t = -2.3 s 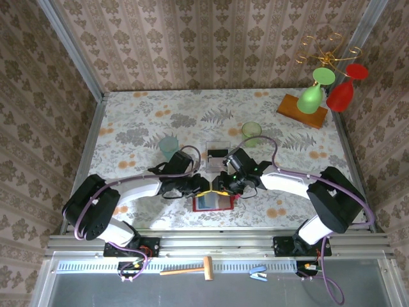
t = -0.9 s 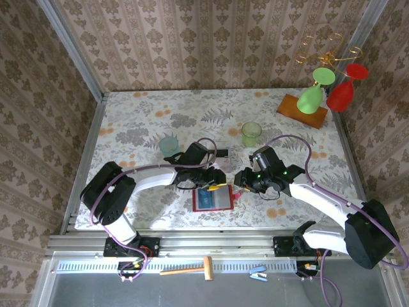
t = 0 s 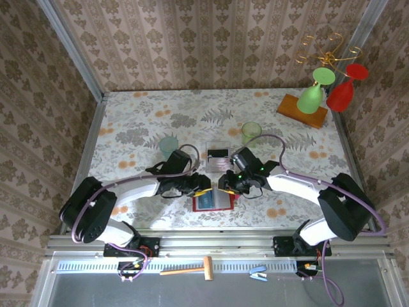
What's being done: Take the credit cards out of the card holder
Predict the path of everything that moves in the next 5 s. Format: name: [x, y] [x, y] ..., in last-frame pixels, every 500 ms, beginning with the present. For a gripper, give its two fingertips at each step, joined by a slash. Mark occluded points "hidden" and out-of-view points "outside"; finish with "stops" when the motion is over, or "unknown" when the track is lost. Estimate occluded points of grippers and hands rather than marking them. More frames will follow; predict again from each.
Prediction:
robot's left gripper: [206, 190]/[212, 187] [200, 196]/[204, 194] [200, 196]/[202, 195] [198, 198]/[200, 197] [197, 199]/[200, 198] [196, 201]/[198, 200] [196, 201]/[198, 200] [197, 195]/[200, 194] [201, 197]/[204, 196] stops
robot's right gripper: [219, 188]/[225, 190] [211, 192]/[216, 194] [209, 195]/[213, 197] [208, 196]/[212, 198] [208, 197]/[212, 198] [210, 197]/[215, 198] [211, 197]/[216, 198] [213, 196]/[218, 197] [211, 195]/[216, 196] [213, 195]/[217, 196] [214, 194]/[219, 196]

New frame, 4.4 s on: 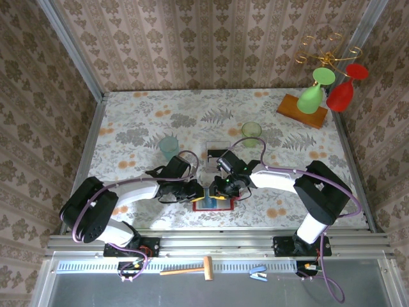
blue credit card: [210, 198] [210, 198] [210, 198] [211, 198] [211, 198] [212, 198] [217, 198] [219, 197] [218, 196] [219, 195] [223, 190]
robot's right gripper: [211, 195]/[216, 196] [214, 194]/[219, 196] [213, 195]/[218, 196] [213, 195]/[217, 197] [214, 196]/[216, 197] [216, 195]/[218, 196] [222, 195]/[225, 196] [220, 194]/[223, 195] [219, 194]/[221, 194] [221, 193]/[222, 193] [225, 184]/[226, 184]

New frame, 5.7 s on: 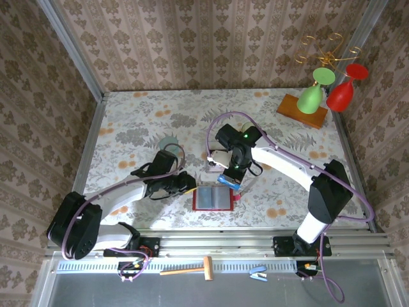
blue credit card: [229, 182] [226, 161] [222, 145] [219, 141] [219, 144] [219, 145] [219, 146] [219, 145] [219, 145] hidden hidden
robot's left gripper: [194, 187]/[197, 186] [187, 188]/[190, 186] [181, 190]/[184, 188] [177, 191]/[179, 189] [176, 192]/[179, 190] [175, 193]/[178, 190] [175, 193]/[178, 190] [176, 193]/[179, 190] [179, 189]/[182, 187] [189, 195]/[193, 193] [194, 197]/[198, 195]
robot's right gripper: [230, 180]/[230, 180] [228, 159]/[228, 159] [222, 140]/[222, 139] [220, 137]/[220, 137] [220, 142]/[220, 141] [220, 146]/[220, 145] [219, 146]/[219, 144] [218, 136]/[218, 133] [218, 148]/[220, 144] [215, 165]/[218, 163] [209, 172]/[212, 171]

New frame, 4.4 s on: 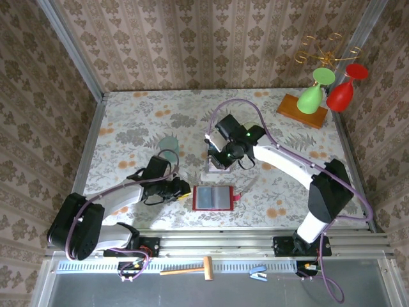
robot's left gripper: [188, 194]/[191, 191] [194, 196]/[197, 194] [195, 200]/[198, 198] [195, 199]/[199, 197] [195, 198]/[196, 197] [195, 198]/[196, 198] [195, 198]/[196, 198] [195, 199]/[196, 199] [194, 202]/[195, 202] [195, 200]/[196, 200] [197, 199]/[197, 198]
robot's right gripper: [215, 163]/[218, 160] [209, 170]/[213, 169] [210, 180]/[214, 179] [210, 188]/[213, 188] [207, 191]/[211, 191] [205, 193]/[208, 194] [207, 196]/[210, 196] stops

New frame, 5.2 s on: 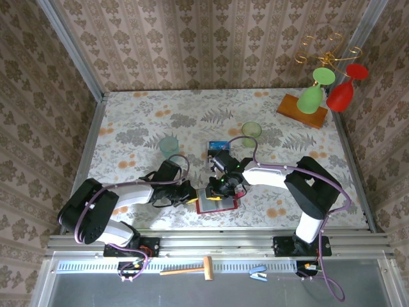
robot's left gripper: [197, 197]/[197, 197] [196, 197]/[197, 196] [195, 196]/[196, 196] [199, 192]/[203, 190] [201, 194]/[205, 191] [200, 194]/[205, 192] [204, 194]/[207, 193] [205, 194]/[209, 192] [214, 186]/[218, 183] [223, 188]/[229, 185] [227, 189]/[233, 186]
robot's right gripper: [208, 197]/[212, 198] [209, 197]/[213, 198] [210, 197]/[214, 198] [210, 196]/[214, 197] [210, 195]/[213, 196] [211, 195]/[213, 196] [211, 195]/[213, 196] [215, 191]/[219, 192] [230, 184]/[235, 185] [239, 185]/[244, 186] [240, 188]/[246, 189]

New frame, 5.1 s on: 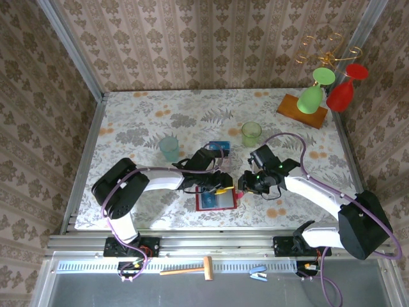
robot's left gripper: [227, 189]/[233, 186] [218, 181]/[224, 177] [204, 192]/[209, 189] [203, 193]/[207, 191] [203, 196]/[205, 194] [201, 198]/[204, 196] [201, 198]/[204, 197] [201, 199]/[204, 197] [201, 199]/[203, 197] [205, 195]/[206, 194] [204, 198]/[204, 198]
robot's right gripper: [239, 188]/[245, 189] [226, 191]/[229, 192] [217, 196]/[219, 197] [217, 197]/[219, 198] [216, 196]/[218, 197] [214, 197]/[217, 198] [212, 196]/[215, 198] [213, 197]/[216, 198] [215, 197]/[218, 198] stops

